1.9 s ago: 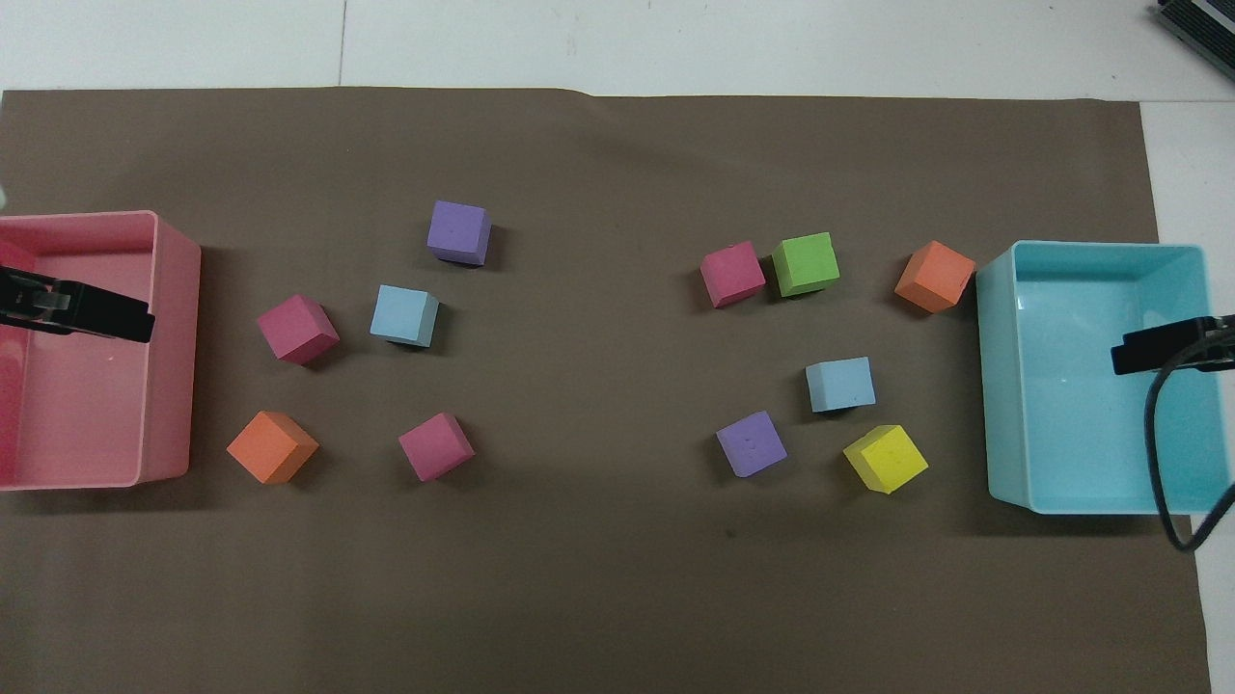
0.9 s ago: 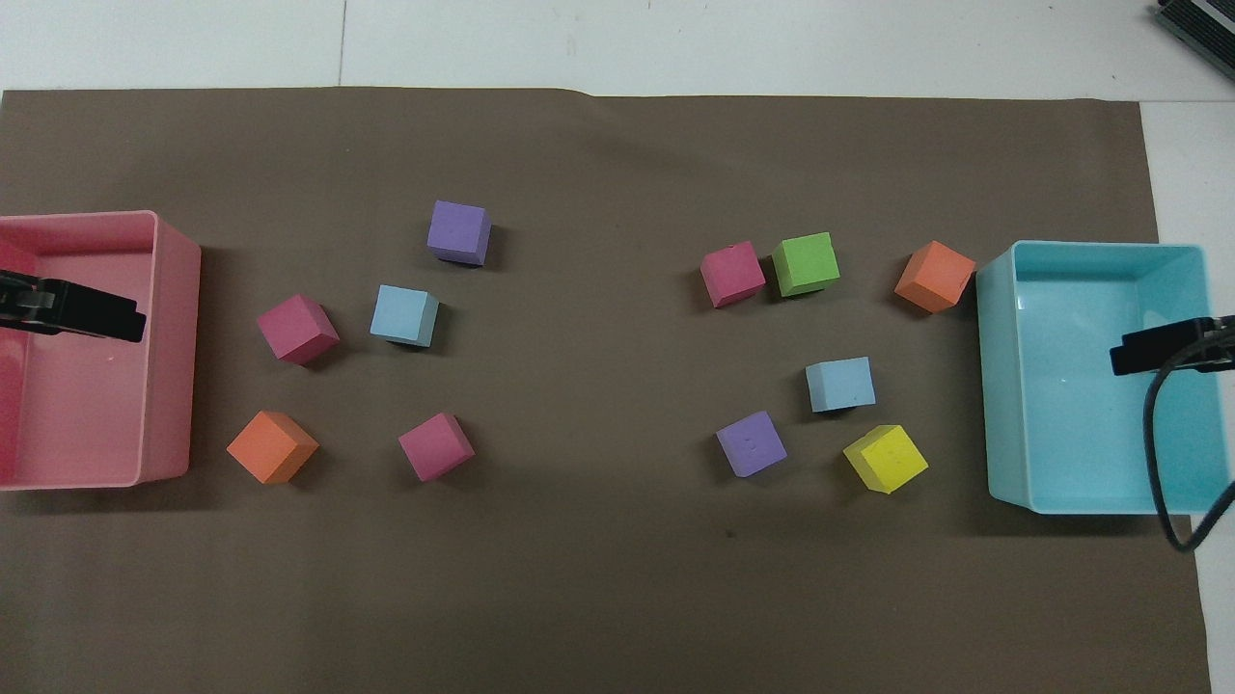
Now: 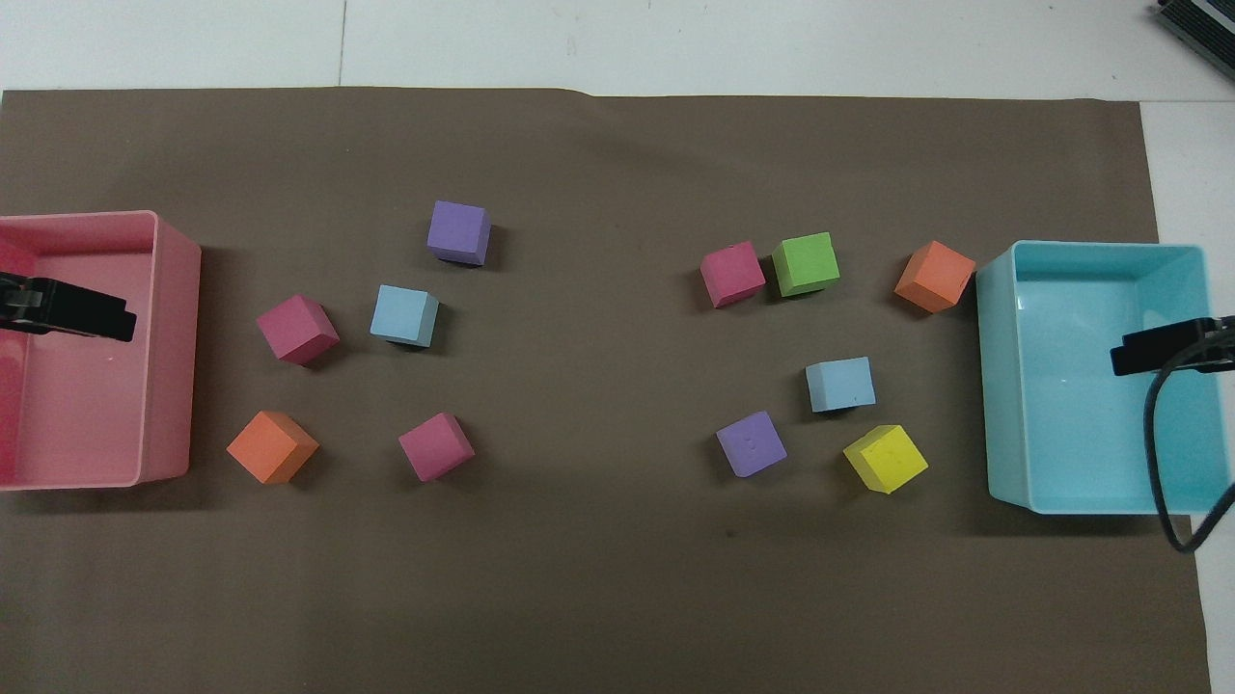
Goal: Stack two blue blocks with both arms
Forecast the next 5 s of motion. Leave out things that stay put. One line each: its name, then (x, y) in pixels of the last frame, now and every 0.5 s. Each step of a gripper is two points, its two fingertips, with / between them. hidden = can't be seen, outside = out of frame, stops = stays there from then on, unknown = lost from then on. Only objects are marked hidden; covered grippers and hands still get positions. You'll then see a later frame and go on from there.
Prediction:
light blue block: (839, 384) (839, 384) (839, 384) (839, 384) (839, 384) (839, 384) (839, 384) (838, 385) (835, 381) (846, 364) (787, 359)
robot's left gripper: (115, 323)/outside (116, 323)/outside (121, 324)/(3, 310) (126, 325)/(7, 311) (133, 326)/(15, 310) (143, 328)/(26, 311) (147, 325)/(30, 308) (179, 299)/(64, 279) (259, 293)/(159, 271) (301, 297)/(211, 277) (357, 290)/(278, 272)
robot's right gripper: outside/(1124, 360) outside/(1129, 363) (1075, 333)/(982, 348) (940, 320)/(863, 333) (895, 353)/(827, 363) (883, 373)/(818, 381) (873, 381)/(810, 388) (861, 387)/(808, 393) (853, 374)/(811, 380) (874, 364)/(827, 370) (763, 358)/(714, 362)

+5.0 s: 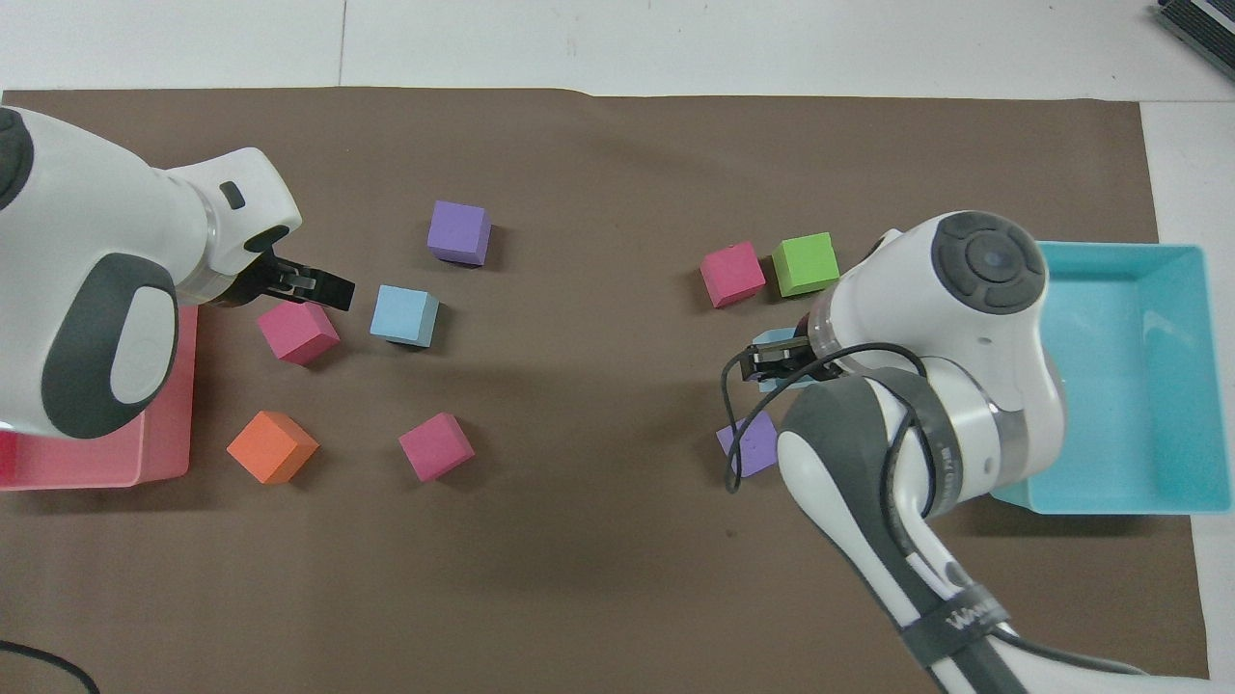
light blue block: (783, 359) hidden hidden hidden hidden hidden hidden (604, 378) stops
light blue block: (405, 316) (405, 316) (405, 316) (405, 316) (405, 316) (405, 316) (407, 316) (407, 316) (399, 308) (467, 329) hidden
robot's left gripper: (359, 290)/(281, 272) (387, 294)/(314, 278) (402, 296)/(332, 281) (416, 296)/(348, 283) (430, 313)/(364, 299) (429, 318)/(363, 305) (423, 327)/(375, 317) (415, 319)/(374, 312) (416, 315)/(371, 310) (515, 350)/(469, 347) (575, 362)/(528, 360)
robot's right gripper: (758, 358)/(709, 362) (655, 364)/(609, 364) (618, 365)/(573, 365) (616, 375)/(572, 376) (620, 380)/(577, 380) (630, 382)/(563, 383) (636, 356)/(565, 360) (702, 327)/(625, 324) (752, 329)/(683, 326) (727, 333)/(679, 325) (686, 341)/(682, 340)

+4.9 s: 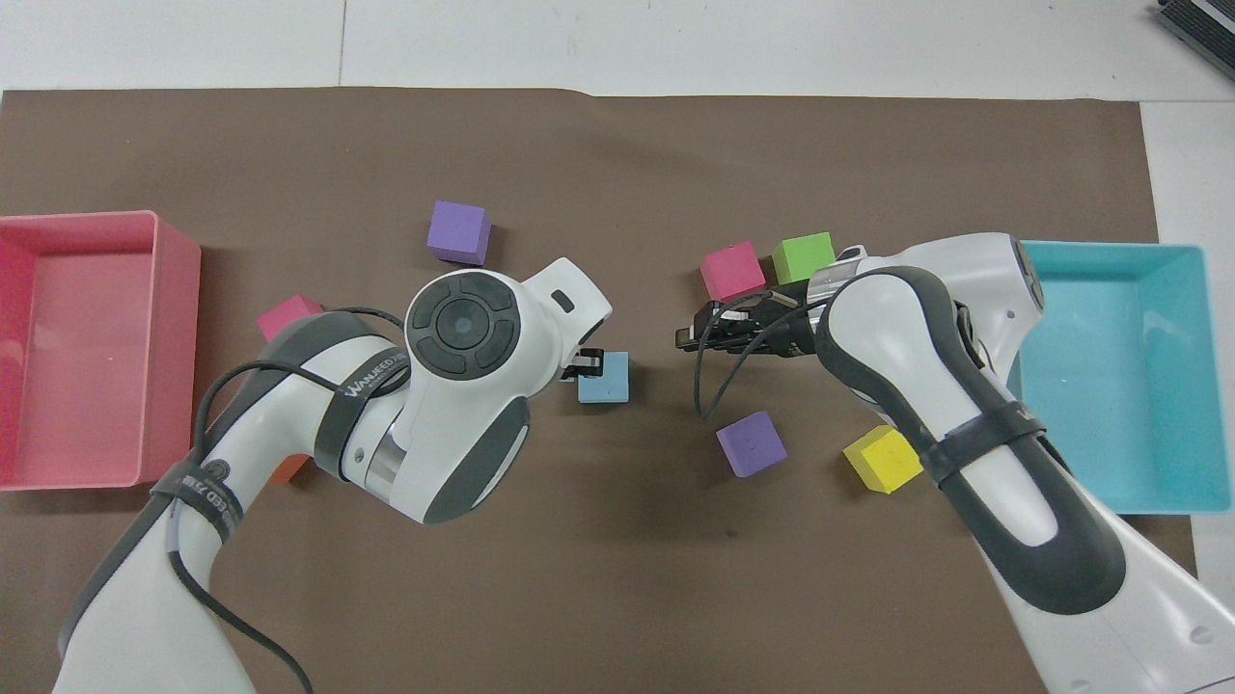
robot's left gripper: (567, 362)/(521, 360) (614, 371)/(568, 369) (615, 372)/(570, 370) (615, 372)/(570, 371) (624, 380)/(579, 379) (626, 385)/(582, 386) stops
robot's right gripper: (686, 341)/(678, 338) (677, 355)/(676, 355) (667, 364)/(666, 364) (662, 367)/(662, 367) stops

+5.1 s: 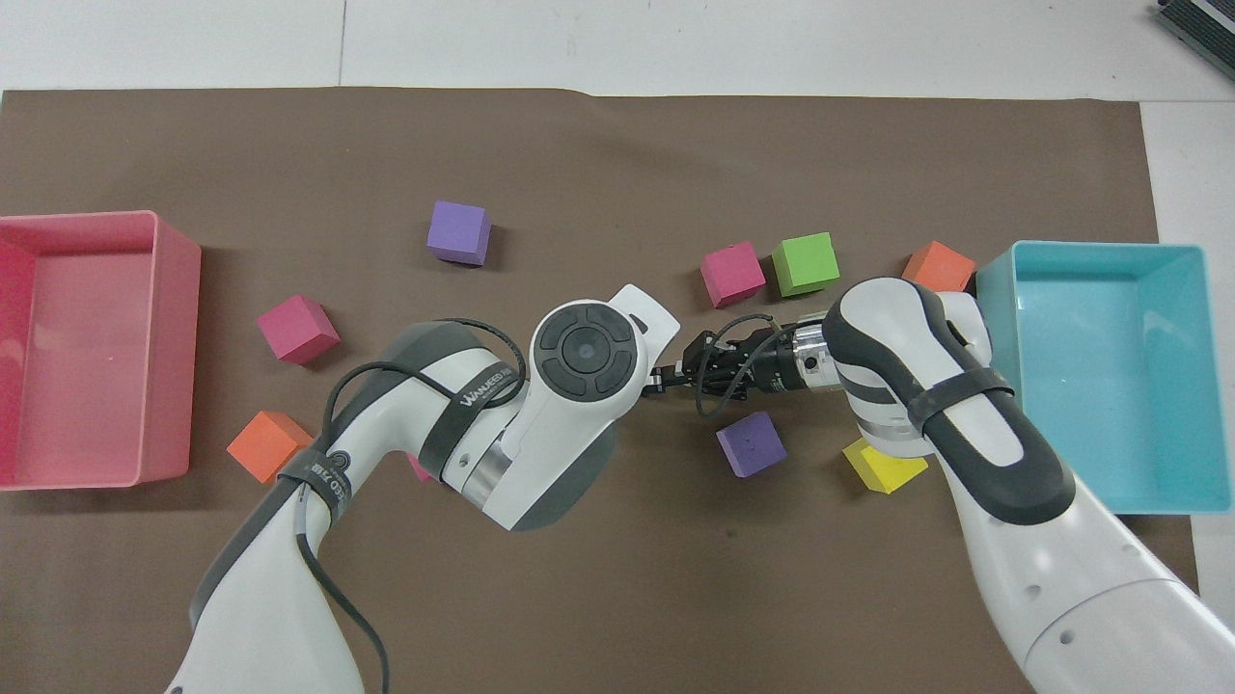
robot's left gripper: (618, 385)/(574, 389) (618, 384)/(572, 388) (621, 384)/(568, 388) (626, 383)/(564, 388) (621, 374)/(544, 381) (520, 376)/(435, 378) (362, 372)/(269, 366) (231, 329)/(125, 317) (199, 281)/(87, 266) (196, 296)/(81, 280) (191, 343)/(76, 326)
robot's right gripper: (661, 376)/(661, 375) (661, 376)/(661, 375) (661, 376)/(661, 375) (661, 376)/(661, 375) (661, 376)/(661, 376) (665, 364)/(665, 364) (718, 348)/(717, 348) (807, 335)/(776, 336) (943, 318)/(872, 327) (1035, 347)/(955, 333) (1125, 360)/(1040, 343)

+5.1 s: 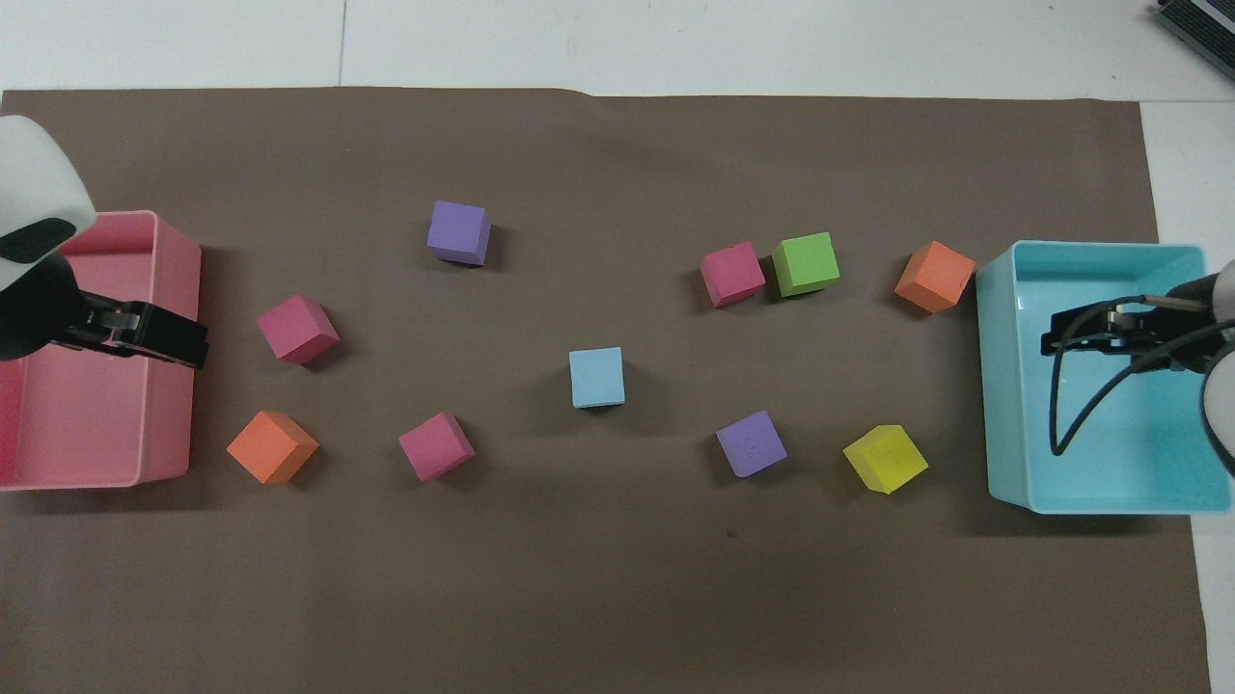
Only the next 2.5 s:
robot's right gripper: (1134, 361)/(1049, 344) (1209, 346)/(1109, 334) outside/(1177, 326) outside/(1135, 351) outside/(1131, 355) outside/(1129, 360)

